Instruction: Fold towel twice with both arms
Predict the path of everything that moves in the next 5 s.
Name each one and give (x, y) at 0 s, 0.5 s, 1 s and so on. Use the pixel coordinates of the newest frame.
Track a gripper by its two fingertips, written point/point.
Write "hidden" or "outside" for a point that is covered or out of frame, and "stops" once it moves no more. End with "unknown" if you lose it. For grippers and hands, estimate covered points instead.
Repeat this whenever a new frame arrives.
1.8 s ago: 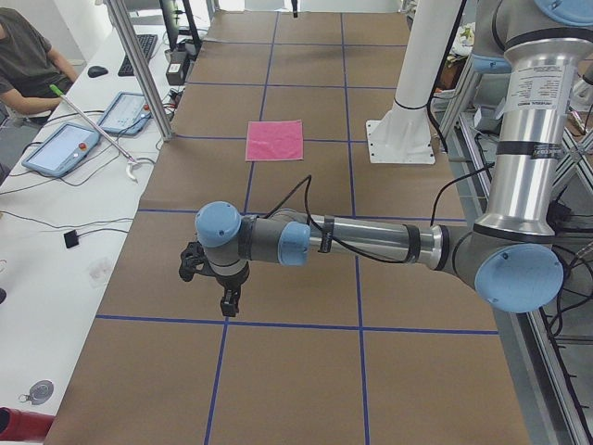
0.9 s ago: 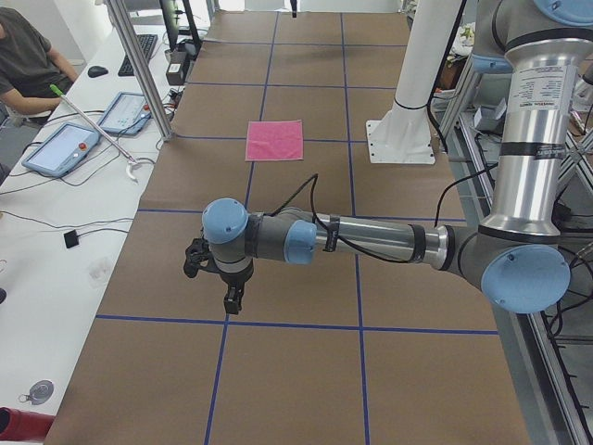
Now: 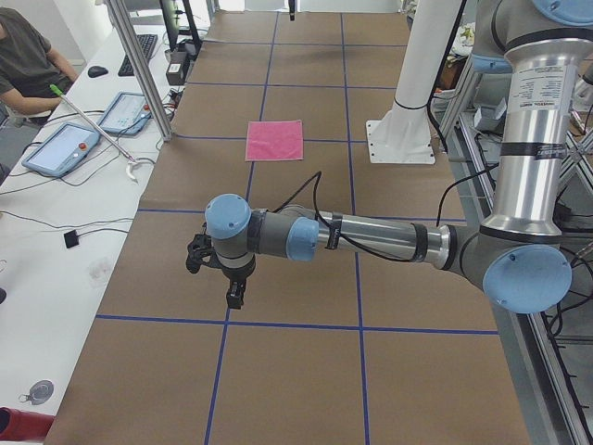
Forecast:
robot's left gripper: (239, 303)/(247, 271) (238, 301)/(246, 269) (233, 291)/(241, 260) (237, 282)/(242, 252) (241, 275)/(244, 245) stops
robot's right gripper: (294, 23)/(293, 17) (289, 41)/(291, 36) (288, 72)/(294, 68) (296, 103)/(305, 99) (299, 116)/(310, 111) (299, 121)/(308, 117) (299, 122)/(306, 118) stops

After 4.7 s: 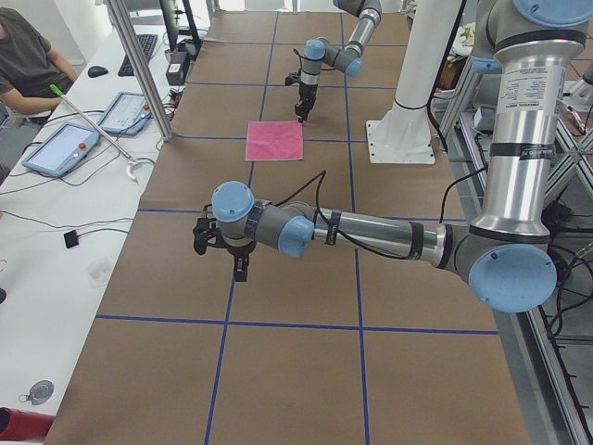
pink and grey towel: (274, 140) (274, 140) (274, 140) (275, 140) (277, 139) (281, 135) (285, 132) stops
robot's left gripper: (243, 276)/(246, 246) (243, 276)/(246, 246) (243, 276)/(246, 246) (242, 275)/(245, 245) (238, 257)/(238, 229) (244, 224)/(240, 199) (278, 185)/(269, 165) (306, 167)/(296, 150) (316, 155)/(307, 140) (319, 154)/(312, 142) (319, 155)/(314, 144)
robot's right gripper: (300, 123)/(304, 121) (300, 123)/(303, 121) (301, 123)/(303, 121) (302, 122)/(302, 122) (303, 117)/(303, 117) (306, 110)/(306, 110) (311, 106)/(311, 106) stops

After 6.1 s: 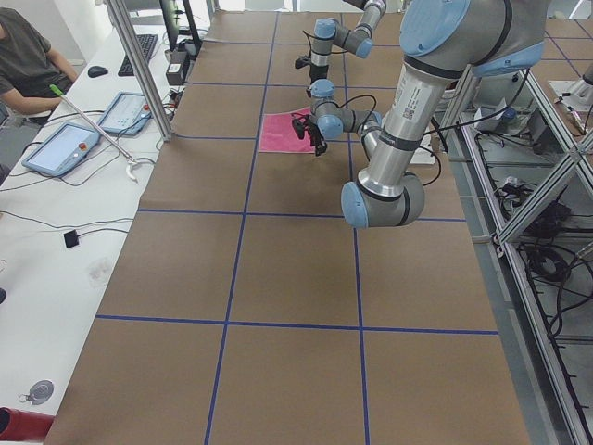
pink and grey towel: (287, 132) (287, 132) (287, 132) (287, 132) (287, 132) (287, 132) (288, 132) (291, 134) (294, 135) (297, 135) (300, 134)
robot's left gripper: (317, 156)/(312, 147) (317, 156)/(312, 147) (317, 156)/(312, 148) (316, 155)/(312, 147) (315, 155)/(312, 148) (315, 155)/(311, 149) (313, 152)/(313, 151) (311, 144)/(311, 144) (316, 144)/(316, 144) (320, 143)/(320, 143) (322, 141)/(322, 141)

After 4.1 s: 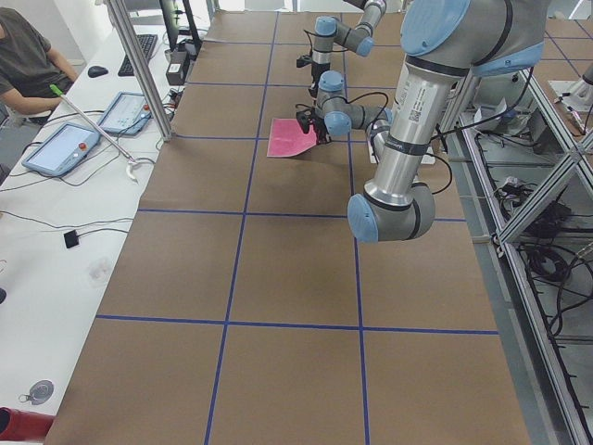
robot's left gripper: (318, 144)/(318, 144) (321, 142)/(321, 142) (322, 141)/(322, 141) (310, 140)/(310, 140) (297, 141)/(297, 141) (292, 145)/(292, 145) (285, 146)/(285, 146) (281, 147)/(281, 147) stops
robot's right gripper: (316, 106)/(316, 106) (321, 107)/(321, 107) (325, 105)/(325, 105) (314, 105)/(314, 105) (305, 107)/(305, 107) (299, 108)/(299, 108) (295, 108)/(295, 108) (292, 109)/(292, 109) (289, 111)/(289, 111) (286, 112)/(286, 112) (284, 113)/(284, 113)

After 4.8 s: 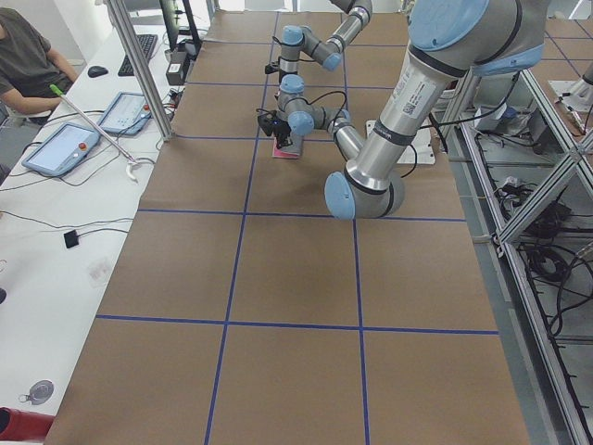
robot's left gripper: (279, 148)/(279, 148) (278, 148)/(278, 148) (276, 148)/(276, 148) (276, 148)/(276, 148) (276, 151)/(275, 150) (276, 157)/(269, 148) (274, 156)/(264, 142) stops
robot's right gripper: (284, 113)/(284, 113) (283, 112)/(283, 112) (282, 112)/(282, 112) (282, 112)/(282, 112) (280, 113)/(281, 113) (274, 112)/(282, 109) (276, 107)/(289, 103) (289, 114)/(302, 111) (296, 120)/(304, 118) stops

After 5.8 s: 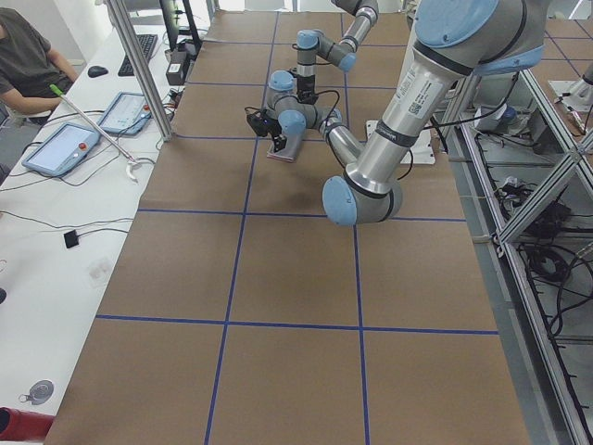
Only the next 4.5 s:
pink and grey towel: (287, 139) (299, 141) (308, 142) (314, 145) stops
robot's left gripper: (275, 152)/(265, 137) (280, 148)/(269, 133) (281, 147)/(270, 132) (281, 147)/(271, 132) (287, 149)/(276, 134) (300, 147)/(288, 133) (322, 153)/(309, 140) (343, 157)/(331, 145) (355, 154)/(344, 143) (356, 154)/(345, 144)
robot's right gripper: (305, 118)/(305, 118) (320, 121)/(321, 121) (335, 127)/(335, 127) (340, 131)/(340, 131) (334, 133)/(342, 129) (305, 115)/(323, 111) (287, 104)/(304, 101) (281, 103)/(298, 100) stops

